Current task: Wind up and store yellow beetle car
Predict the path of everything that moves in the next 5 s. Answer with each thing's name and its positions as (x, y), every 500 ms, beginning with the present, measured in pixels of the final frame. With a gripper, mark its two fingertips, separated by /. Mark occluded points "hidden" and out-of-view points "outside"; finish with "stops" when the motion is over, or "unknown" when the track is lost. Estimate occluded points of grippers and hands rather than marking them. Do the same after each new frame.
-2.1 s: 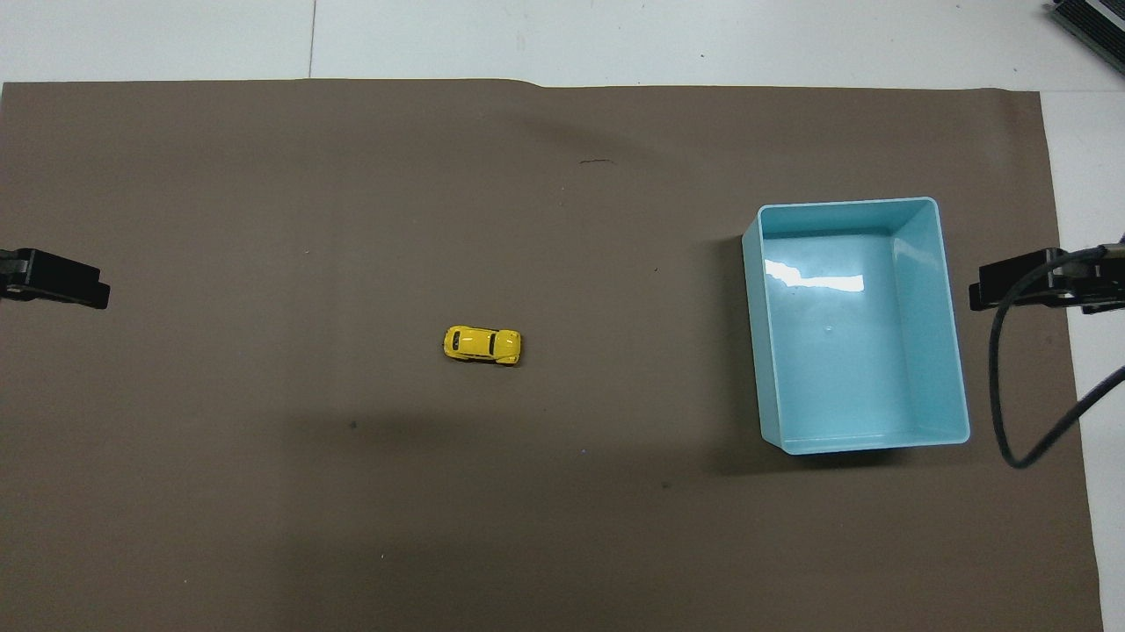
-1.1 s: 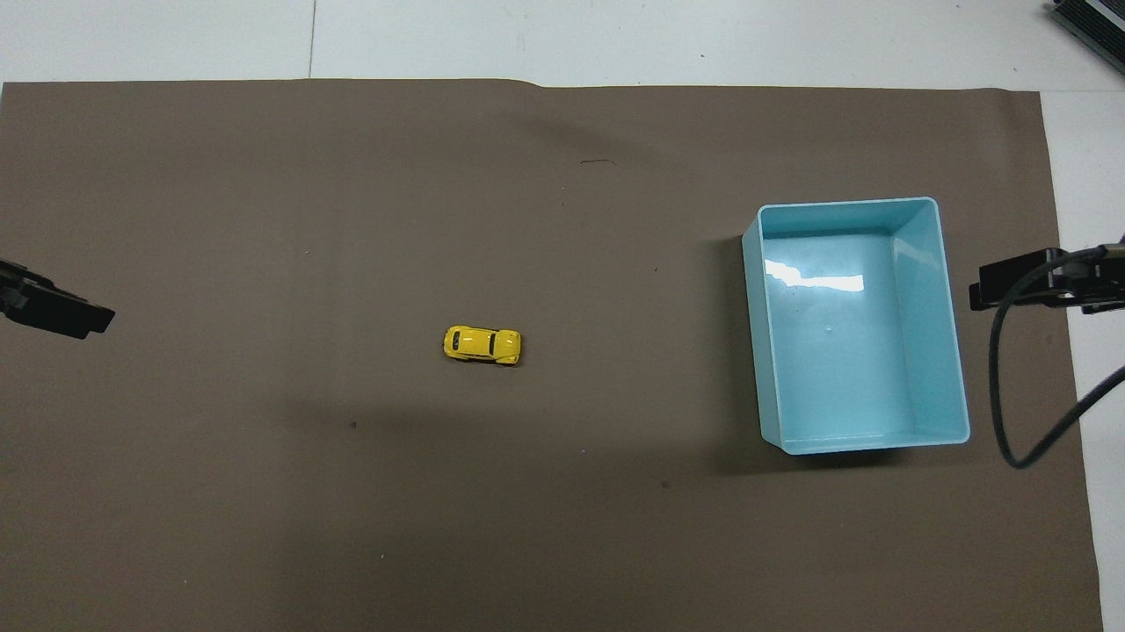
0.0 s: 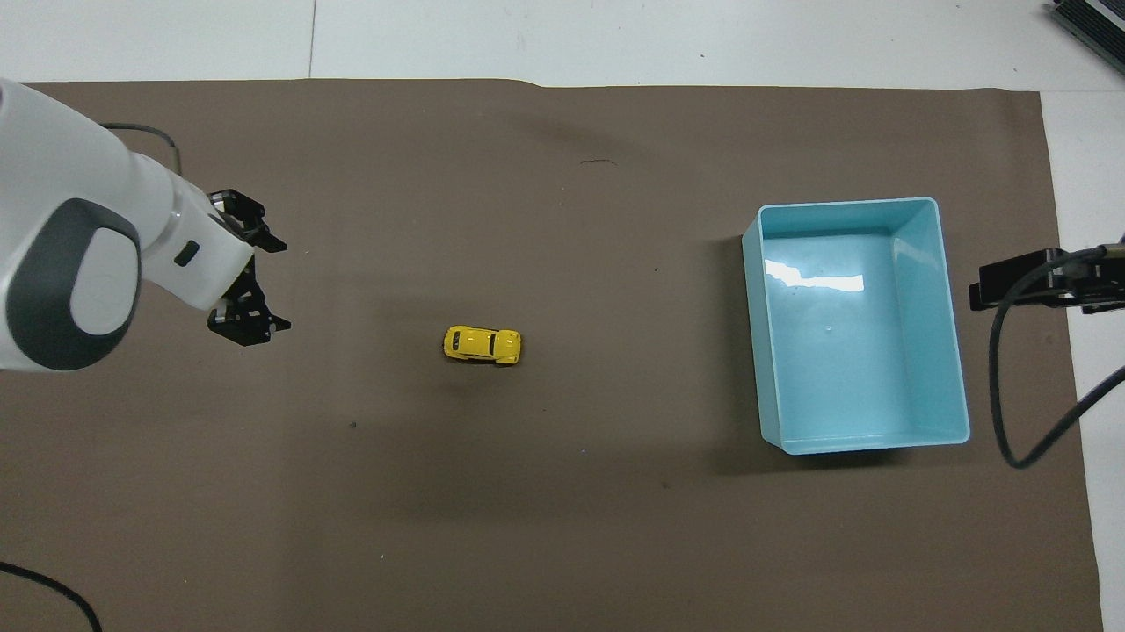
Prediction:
yellow beetle toy car: (482, 344) (482, 344) (482, 344) (482, 344) (482, 344) (483, 346) (484, 348) (482, 350) (474, 353) (413, 346) (379, 343)
robot's left gripper: (278, 322)/(274, 250) (367, 343)/(368, 276) (452, 362)/(448, 296) (465, 371)/(460, 308) (488, 379)/(482, 318) (487, 364)/(484, 333) (495, 366)/(492, 337) (498, 373)/(494, 344) (447, 363)/(446, 334) (415, 359)/(414, 330) (378, 355)/(378, 326)

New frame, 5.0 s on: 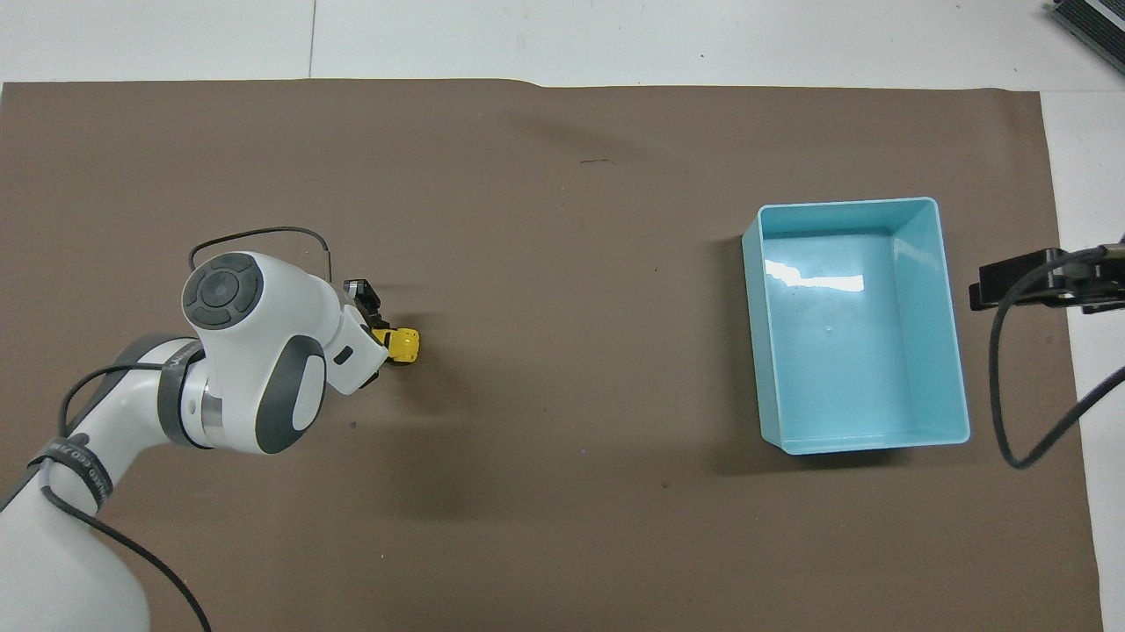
yellow beetle toy car: (380, 342) (374, 346) (516, 363) (704, 384) (716, 389) stops
robot's left gripper: (380, 355)/(380, 326) (371, 361)/(372, 325) (333, 342)/(333, 277) (265, 294)/(228, 232) (211, 254)/(135, 232) (133, 260)/(42, 249) (128, 271)/(36, 262) (118, 272)/(27, 269) (122, 280)/(27, 276) (111, 280)/(15, 278) (111, 280)/(15, 279)
robot's right gripper: (1085, 300)/(980, 297) (1085, 300)/(980, 297) (1085, 300)/(980, 297) (1087, 286)/(982, 283) (1087, 286)/(982, 283) (1072, 289)/(972, 309) (1015, 309)/(941, 374) (935, 325)/(899, 413) (856, 334)/(843, 424) (771, 351)/(766, 431) (753, 354)/(752, 430)

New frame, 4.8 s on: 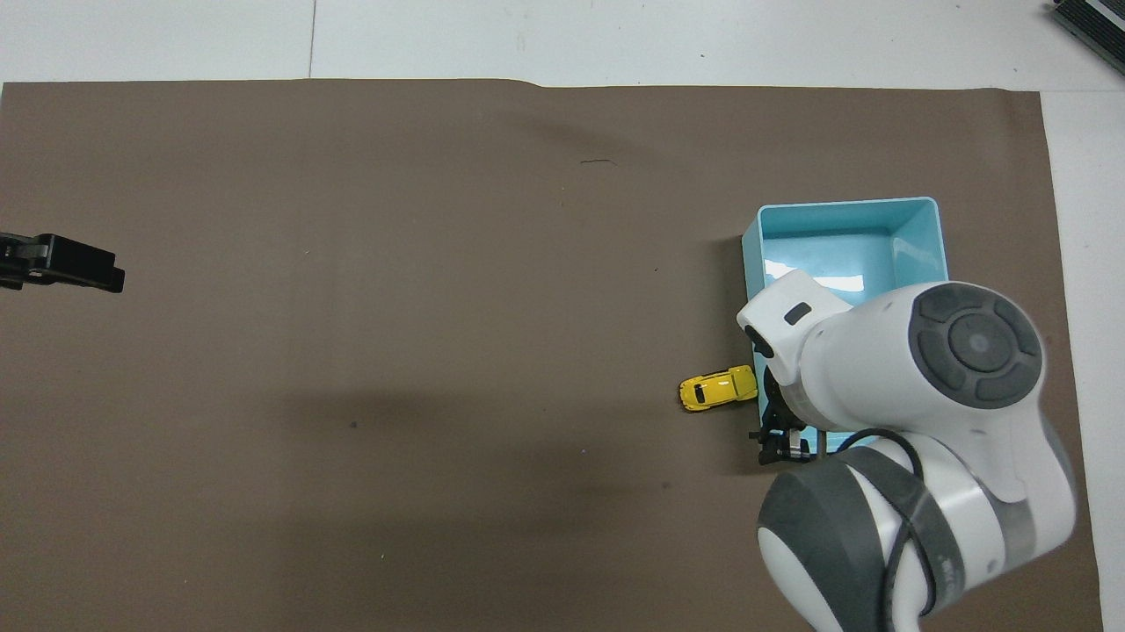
yellow beetle toy car: (717, 388) (717, 388) (717, 388) (717, 388) (717, 388) (713, 383) (697, 362) (705, 334) (755, 317) (833, 330) (861, 347)
robot's right gripper: (756, 355)/(755, 432) (746, 354)/(746, 427) (730, 351)/(730, 419) (722, 353)/(725, 417) (719, 361)/(723, 414) (721, 371)/(724, 400) (702, 349)/(704, 379) (701, 317)/(703, 350) (778, 294)/(781, 330) (860, 307)/(867, 342) (865, 330)/(872, 362)

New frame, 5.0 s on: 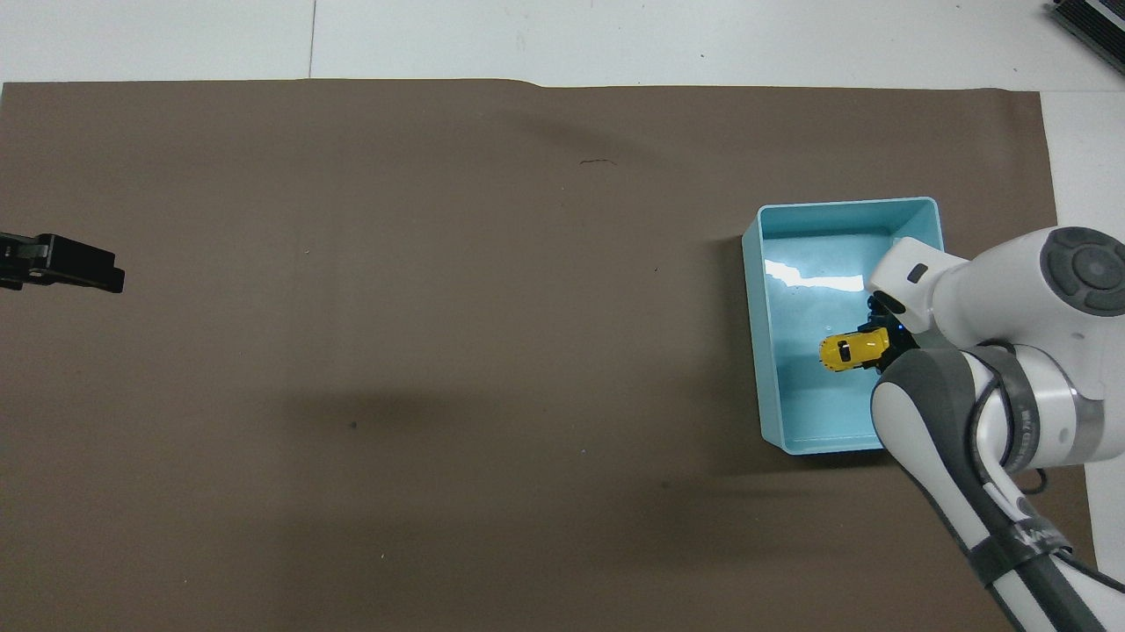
yellow beetle toy car: (861, 348) (854, 339) (839, 335) stops
robot's right gripper: (865, 330)/(871, 362) (861, 322)/(865, 352) (844, 319)/(848, 347) (845, 300)/(853, 359) (880, 276)/(875, 346) (968, 267)/(938, 342) (1005, 276)/(945, 339) (991, 291)/(904, 308) (1065, 289)/(969, 303) (1074, 268)/(976, 281) (1093, 266)/(994, 277)

